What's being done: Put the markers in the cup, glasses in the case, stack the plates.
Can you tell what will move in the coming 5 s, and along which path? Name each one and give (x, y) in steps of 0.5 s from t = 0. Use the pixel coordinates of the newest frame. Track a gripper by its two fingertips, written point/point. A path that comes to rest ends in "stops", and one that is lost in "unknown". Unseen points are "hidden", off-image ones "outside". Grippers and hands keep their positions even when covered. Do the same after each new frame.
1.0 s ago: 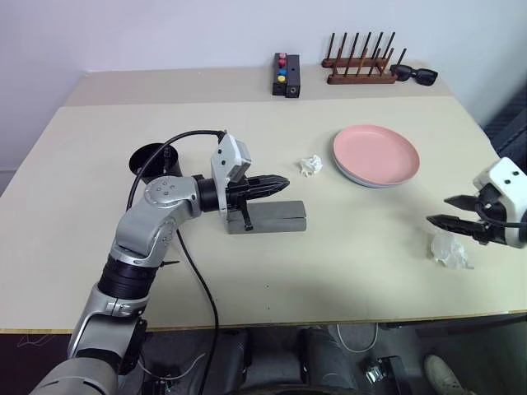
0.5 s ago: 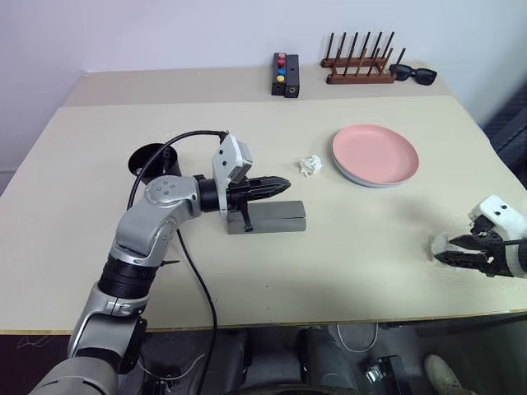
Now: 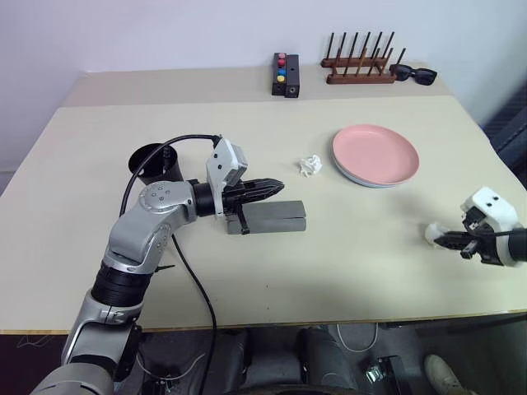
crumpled white tissue: (441, 236) (401, 191) (365, 157) (357, 159) (352, 160) hidden (355, 155) hidden (353, 152) (355, 153) (360, 154)
small crumpled white tissue: (310, 165) (310, 165) (310, 165) (307, 165) (305, 165) (305, 166) (304, 167) (322, 140) (383, 137) (389, 158) (396, 162)
left gripper: (284, 186)/(282, 184) (279, 188)/(277, 186) (274, 190)/(273, 188) (273, 201)/(272, 198) (271, 200)/(270, 197) (265, 191)/(263, 188) (259, 184)/(257, 181) (259, 182)/(257, 180) (259, 181)/(256, 178) (243, 180)/(240, 178) (212, 203)/(209, 200)
right gripper: (434, 241)/(439, 235) (393, 196)/(398, 190) (357, 163)/(366, 153) (335, 166)/(347, 149) (314, 171)/(328, 151) (302, 174)/(315, 156) (297, 171)/(305, 161) (318, 140)/(323, 135) (376, 132)/(384, 124) (369, 132)/(393, 108) (379, 194)/(403, 168)

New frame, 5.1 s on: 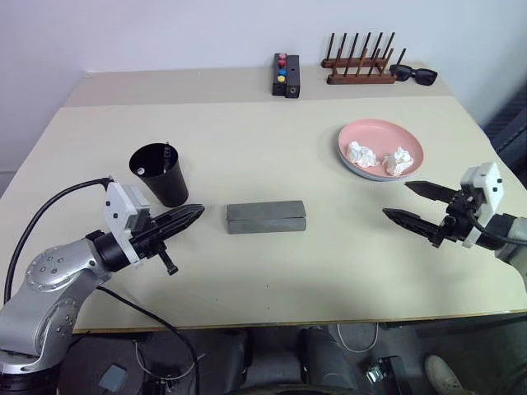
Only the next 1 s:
left gripper: (205, 208)/(203, 206) (192, 224)/(189, 221) (190, 227)/(187, 225)
right gripper: (382, 210)/(405, 184) (394, 235)/(420, 211) (408, 237)/(435, 215)

